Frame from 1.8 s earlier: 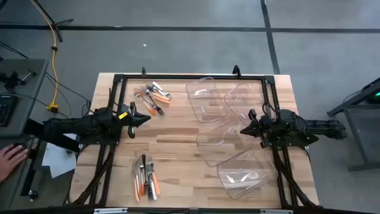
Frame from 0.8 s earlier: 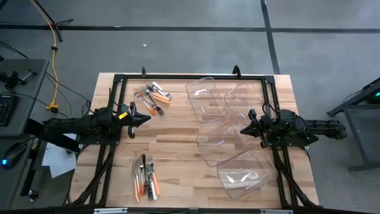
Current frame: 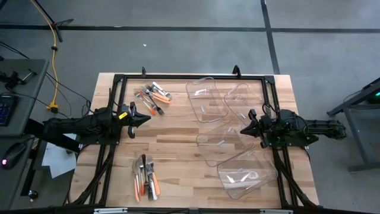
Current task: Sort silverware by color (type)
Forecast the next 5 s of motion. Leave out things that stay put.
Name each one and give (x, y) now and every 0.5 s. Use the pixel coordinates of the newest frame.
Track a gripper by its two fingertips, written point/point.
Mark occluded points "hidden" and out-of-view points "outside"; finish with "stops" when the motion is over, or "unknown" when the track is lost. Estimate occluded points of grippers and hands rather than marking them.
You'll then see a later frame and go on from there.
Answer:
robot's right gripper: (240, 132)/(240, 132) (240, 132)/(240, 132) (240, 132)/(240, 132) (240, 132)/(240, 132) (240, 132)/(240, 132) (240, 132)/(240, 132) (240, 132)/(240, 132) (243, 129)/(243, 129) (254, 105)/(254, 105) (224, 107)/(224, 107) (219, 103)/(219, 103)

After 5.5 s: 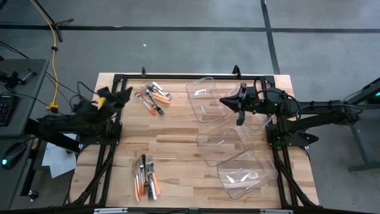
orange-handled spoon: (145, 103) (145, 103) (145, 103) (145, 103) (145, 103) (142, 105) (140, 108) (150, 105) (162, 100) (174, 96) (191, 99)
robot's left gripper: (135, 88)/(135, 88) (139, 95)/(142, 94) (136, 101)/(142, 99) (139, 101)/(144, 99) (139, 103)/(144, 101) (139, 104)/(142, 103) (139, 105)/(139, 105) (143, 96)/(143, 96) (160, 82)/(160, 82) (176, 91)/(176, 91) (198, 101)/(198, 101)
robot's right gripper: (220, 99)/(220, 99) (221, 95)/(221, 95) (221, 94)/(221, 93) (222, 88)/(222, 88) (222, 88)/(222, 88) (222, 88)/(222, 88) (222, 88)/(222, 88) (222, 88)/(222, 88) (222, 89)/(222, 89) (212, 94)/(212, 92) (202, 101)/(203, 95)

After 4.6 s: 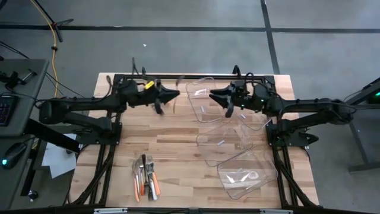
orange-handled spoon: (177, 95) (195, 100) (205, 103) (205, 103) (205, 103) hidden hidden hidden (248, 114) (246, 117) (246, 117)
robot's left gripper: (181, 93)/(181, 93) (202, 102)/(202, 102) (208, 101)/(208, 101) (208, 101)/(208, 101) (205, 99)/(205, 101) (176, 87)/(177, 92) (162, 82)/(164, 86) stops
robot's right gripper: (209, 95)/(210, 91) (202, 101)/(202, 95) (202, 101)/(202, 95) (203, 98)/(203, 98) (204, 97)/(204, 97) (225, 89)/(225, 88) (245, 87)/(245, 87) (247, 102)/(247, 102) (244, 109)/(244, 109) (242, 110)/(244, 109) (245, 109)/(249, 106)

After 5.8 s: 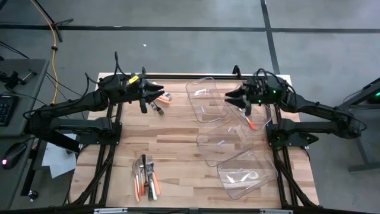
orange-handled fork: (148, 101) (148, 101) (148, 101) (148, 101) (148, 101) (148, 101) (148, 101) (148, 101) (143, 106) (140, 109) (140, 109)
robot's left gripper: (164, 88)/(165, 91) (164, 88)/(165, 92) (164, 89)/(165, 93) (166, 93)/(168, 96) (164, 100)/(165, 104) (162, 100)/(162, 104) (160, 98)/(160, 102) (159, 101)/(158, 105) (158, 102)/(158, 103) (158, 102)/(158, 103) (165, 92)/(165, 93)

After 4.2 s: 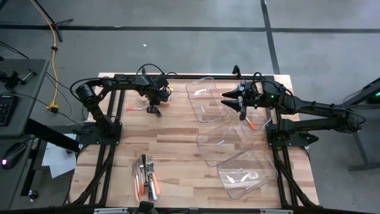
peach-handled fork: (156, 100) (156, 99) (166, 95) (176, 90) (176, 94) (188, 99) (199, 100) (203, 99) (206, 97) (210, 94) (210, 90)
robot's left gripper: (158, 102)/(158, 103) (160, 100)/(160, 100) (174, 85)/(174, 85) (177, 88)/(177, 88) (177, 90)/(178, 91) (190, 96)/(191, 97) (202, 96)/(203, 97) (203, 97)/(203, 97) (203, 96)/(203, 98) (192, 92)/(193, 96) (166, 88)/(167, 92)
robot's right gripper: (221, 101)/(222, 95) (221, 101)/(222, 95) (221, 101)/(222, 95) (222, 99)/(222, 94) (219, 101)/(219, 96) (204, 107)/(204, 102) (199, 109)/(199, 104) (199, 106)/(199, 103) (199, 105)/(199, 105) (206, 101)/(206, 101) (217, 97)/(217, 97)

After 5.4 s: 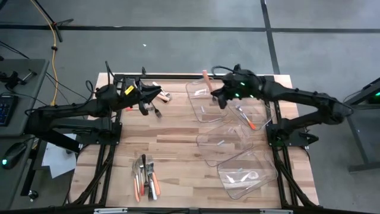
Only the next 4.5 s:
orange-handled spoon: (246, 117) (244, 116) (238, 111) (233, 106) (233, 106) (233, 106) (233, 106) hidden hidden hidden
peach-handled fork: (210, 87) (205, 92) (202, 97) (202, 100) stops
clear plastic container: (247, 107) (246, 106) (243, 102) (241, 99) stops
robot's left gripper: (161, 87)/(162, 89) (162, 90)/(162, 90) (162, 90)/(162, 90) (162, 90)/(162, 90) (162, 90)/(162, 90) (162, 90)/(162, 90) (162, 90)/(162, 90) (162, 90)/(162, 90) (161, 89)/(161, 90) (143, 133)/(146, 136)
robot's right gripper: (211, 93)/(211, 93) (207, 99)/(207, 99) (205, 103)/(205, 103) (205, 104)/(205, 104) (206, 106)/(208, 105) (213, 94)/(216, 92) (215, 95)/(215, 92) (214, 100)/(214, 96) stops

